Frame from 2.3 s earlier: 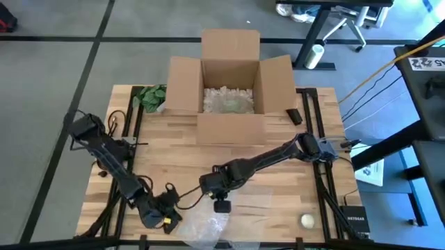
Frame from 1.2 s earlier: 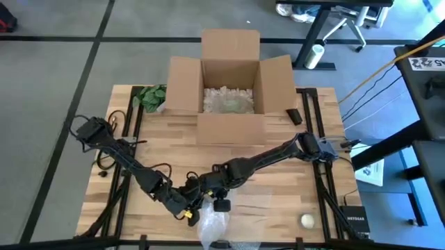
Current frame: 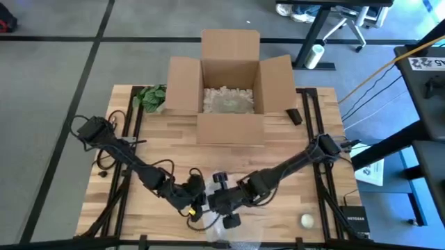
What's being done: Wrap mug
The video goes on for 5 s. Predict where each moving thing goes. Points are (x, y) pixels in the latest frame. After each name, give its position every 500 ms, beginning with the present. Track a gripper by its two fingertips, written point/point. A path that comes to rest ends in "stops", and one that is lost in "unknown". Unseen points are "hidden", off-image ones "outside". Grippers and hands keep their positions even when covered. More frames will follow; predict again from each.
left gripper: (213, 197)/(211, 194) (206, 201)/(205, 198) (206, 199)/(205, 196) (208, 198)/(206, 195) (209, 197)/(208, 195) (211, 196)/(209, 193) (211, 193)/(210, 190) (207, 198)/(204, 193) (200, 214)/(196, 206) (210, 217)/(206, 203) (216, 207)/(214, 202)
right gripper: (214, 205)/(211, 191) (211, 198)/(210, 192) (210, 196)/(209, 192) (211, 198)/(210, 191) (213, 200)/(210, 191) (212, 198)/(209, 190) (209, 194)/(209, 189) stops

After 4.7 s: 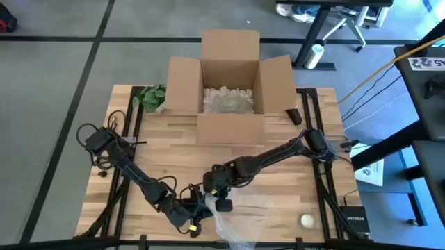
left gripper: (214, 211)/(210, 203) (218, 204)/(216, 201) (218, 197)/(216, 194) (218, 195)/(216, 192) (216, 195)/(214, 192) (206, 196)/(204, 194) (196, 198)/(195, 195) (200, 199)/(197, 197) (212, 198)/(211, 195) (215, 199)/(213, 196) (216, 196)/(215, 194)
right gripper: (209, 192)/(209, 189) (209, 192)/(209, 189) (209, 192)/(209, 189) (211, 195)/(210, 189) (212, 198)/(210, 188) (210, 196)/(209, 189) (208, 194)/(207, 190) (207, 192)/(206, 189) (209, 192)/(208, 188) (213, 194)/(211, 186) (218, 200)/(216, 190)

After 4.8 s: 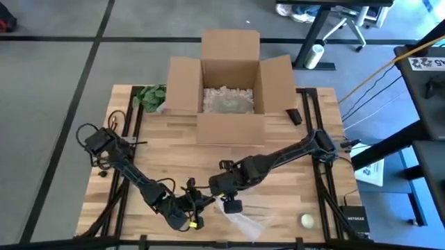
clear bubble wrap sheet: (240, 206) (241, 206) (239, 208) (237, 209) (235, 210) stops
left gripper: (216, 200)/(215, 197) (216, 191)/(214, 188) (216, 190)/(215, 187) (214, 196)/(213, 194) (213, 200)/(212, 198) (217, 192)/(216, 190) (218, 191)/(217, 188) (219, 192)/(217, 189) (222, 192)/(220, 189) (224, 186)/(223, 184) (226, 187)/(224, 185)
right gripper: (215, 195)/(213, 185) (222, 207)/(219, 196) (217, 196)/(216, 191) (212, 193)/(211, 190) (211, 192)/(211, 189) (211, 192)/(211, 188) (230, 196)/(230, 190) (258, 206)/(259, 198) (268, 218)/(269, 215) (264, 224)/(265, 219) (258, 223)/(258, 214)

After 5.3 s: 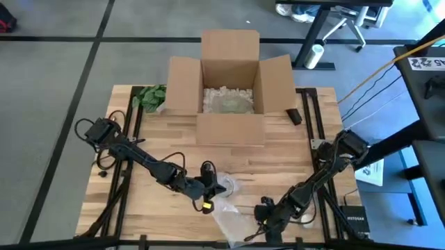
left gripper: (227, 190)/(225, 188) (222, 199)/(221, 197) (222, 200)/(221, 197) (218, 198)/(216, 196) (205, 194)/(203, 192) (199, 194)/(197, 192) (198, 197)/(197, 194) (197, 196)/(196, 194) (194, 194)/(193, 191) (192, 191)/(191, 189) (192, 190)/(190, 187)
right gripper: (256, 223)/(254, 213) (251, 230)/(250, 220) (248, 223)/(248, 220) (242, 212)/(241, 209) (233, 200)/(232, 196) (246, 213)/(246, 208) (260, 231)/(259, 222) (259, 234)/(259, 224) (256, 233)/(255, 223) (252, 232)/(251, 222) (247, 229)/(246, 222)

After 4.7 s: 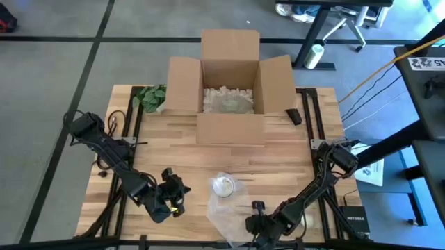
clear bubble wrap sheet: (232, 210) (230, 208) (225, 196) (224, 194) (222, 194) (223, 194) stops
left gripper: (191, 190)/(190, 187) (192, 190)/(191, 187) (193, 191)/(192, 189) (199, 197)/(197, 194) (211, 198)/(209, 195) (220, 193)/(219, 190) (221, 191)/(220, 188) (221, 191)/(220, 188) (214, 196)/(212, 193) (202, 203)/(201, 200) (200, 205)/(198, 202)
right gripper: (251, 232)/(250, 222) (245, 226)/(244, 223) (226, 197)/(225, 194) (221, 190)/(221, 187) (219, 189)/(219, 186) (219, 190)/(218, 185) (219, 194)/(218, 184) (216, 198)/(215, 189) (213, 196)/(213, 191) (211, 194)/(210, 190) (212, 193)/(212, 189)

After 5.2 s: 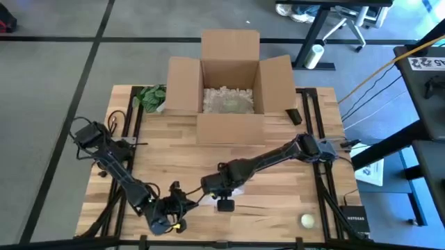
left gripper: (200, 205)/(198, 203) (200, 206)/(199, 204) (205, 205)/(204, 203) (210, 205)/(209, 203) (209, 207)/(209, 205) (197, 212)/(196, 210) (185, 208)/(184, 206) (194, 199)/(193, 197) (198, 193)/(197, 191) (201, 185)/(200, 183) (208, 174)/(207, 172)
right gripper: (213, 192)/(213, 188) (214, 192)/(213, 187) (218, 194)/(217, 188) (222, 195)/(221, 190) (232, 203)/(231, 198) (265, 234)/(266, 230) (274, 245)/(274, 242) (256, 230)/(256, 228) (248, 216)/(249, 214) (250, 201)/(251, 198) (264, 183)/(264, 181)

